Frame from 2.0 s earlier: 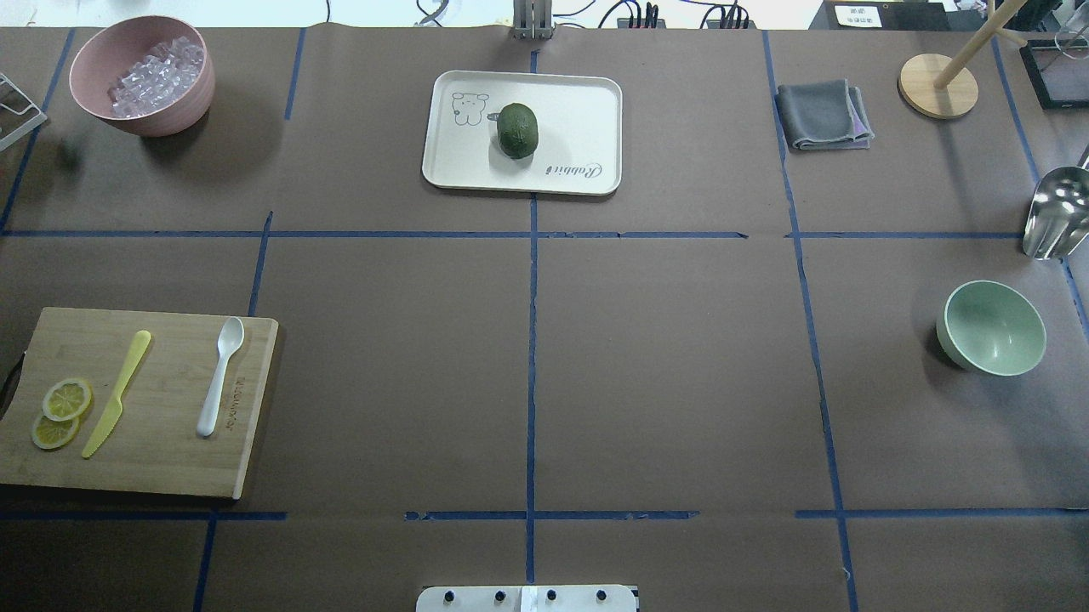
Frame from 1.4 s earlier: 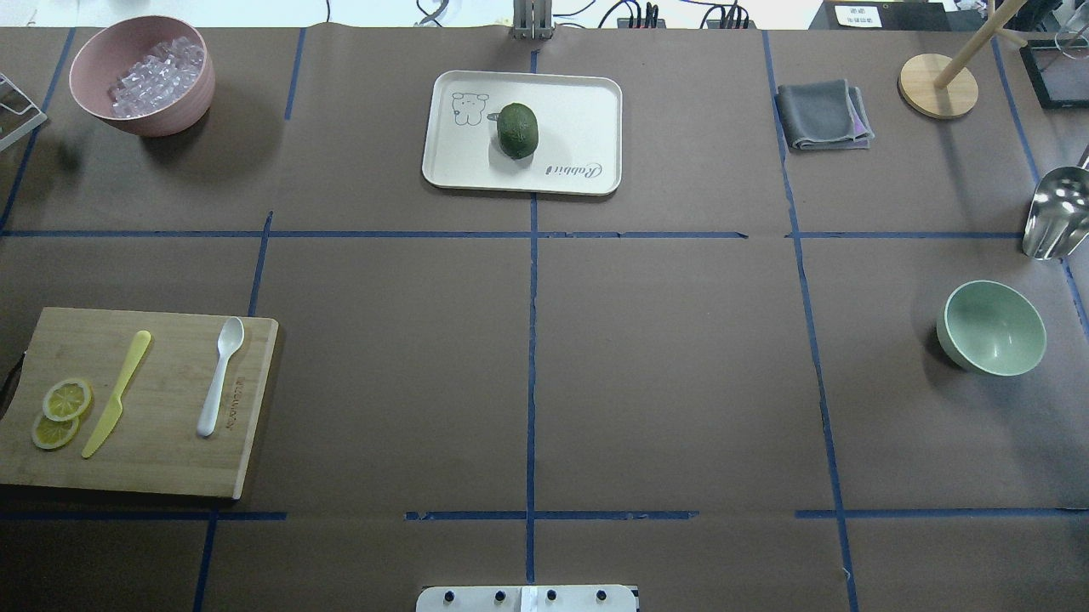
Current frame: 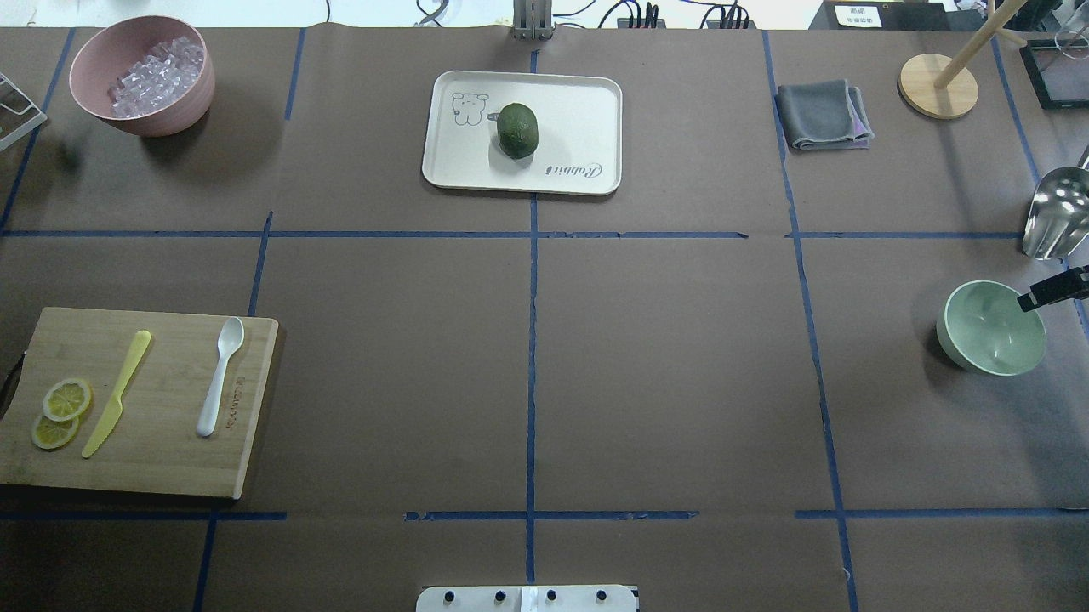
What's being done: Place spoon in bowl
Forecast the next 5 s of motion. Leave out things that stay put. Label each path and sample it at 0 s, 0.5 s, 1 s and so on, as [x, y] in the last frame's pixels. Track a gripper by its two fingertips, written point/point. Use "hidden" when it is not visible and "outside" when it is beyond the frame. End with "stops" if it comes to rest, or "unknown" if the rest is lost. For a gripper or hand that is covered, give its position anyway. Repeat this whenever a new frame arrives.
light green bowl: [992, 328] [992, 328] [969, 322] [861, 297] [674, 297] [569, 309] [538, 310] stops
robot's left gripper: outside outside outside outside outside outside outside outside outside [98, 320]/[160, 331] [176, 342]/[238, 354]
robot's right gripper: [1021, 305]/[1073, 294] [1000, 330]/[1045, 318] [1008, 331]/[1015, 329] [901, 302]/[903, 302] [701, 308]/[704, 309] [597, 326]/[600, 326] [576, 322]/[579, 323] [565, 305]/[599, 317] [711, 236]/[771, 265] [833, 225]/[892, 247] [850, 228]/[909, 247]

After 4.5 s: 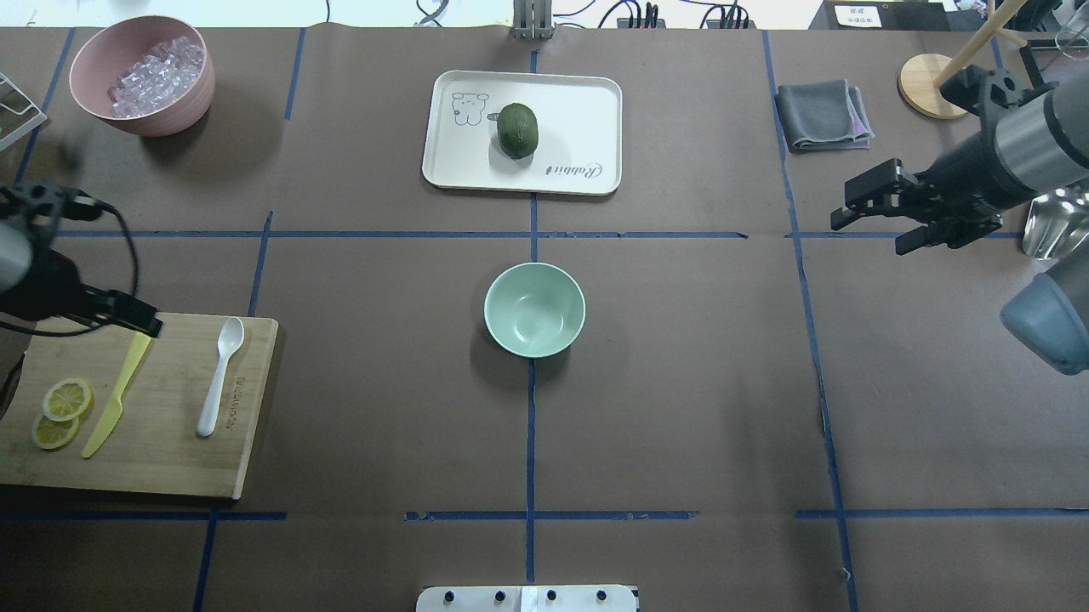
white plastic spoon: [221, 372] [221, 372] [221, 372] [221, 372] [237, 367] [280, 351] [324, 336] [393, 332] [468, 331] [524, 331] [531, 333]
robot's left gripper: [95, 318]/[158, 330] [176, 342]/[238, 354] [186, 348]/[247, 361] [194, 354]/[250, 366] [203, 360]/[241, 368] [222, 367]/[231, 369] [303, 336]/[313, 337] [453, 304]/[463, 305] [505, 306]/[515, 307] [525, 314]/[535, 316] [511, 306]/[548, 312]

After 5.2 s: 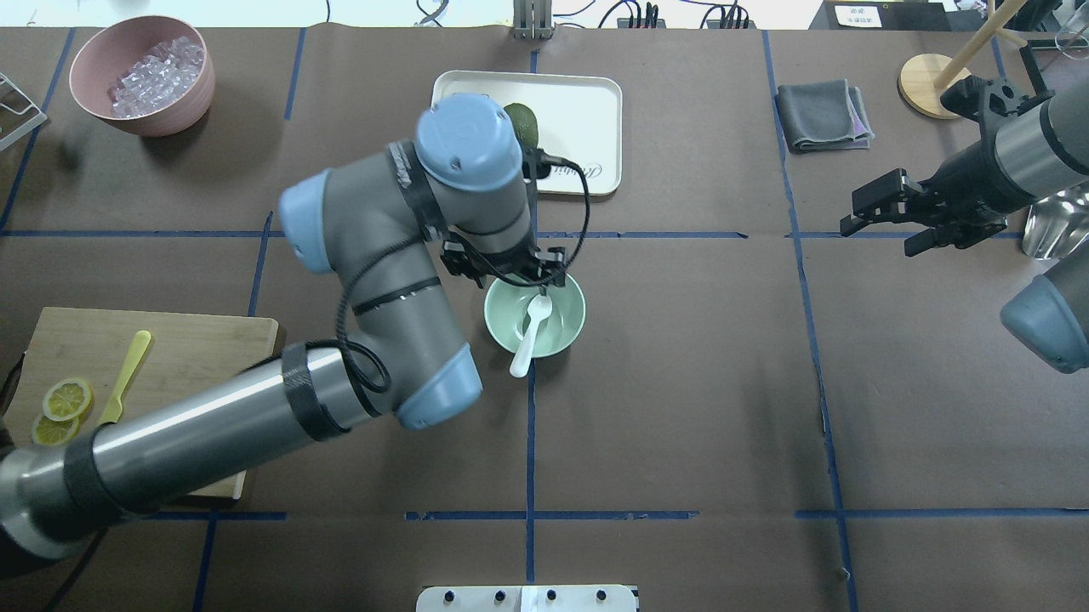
robot's left gripper: [480, 280]/[536, 286] [305, 228]/[360, 238] [56, 183]/[106, 199] outside outside outside outside outside outside outside outside
robot's right gripper: [846, 230]/[904, 248] [946, 218]/[1006, 228] [1072, 210]/outside outside outside outside outside outside outside outside outside

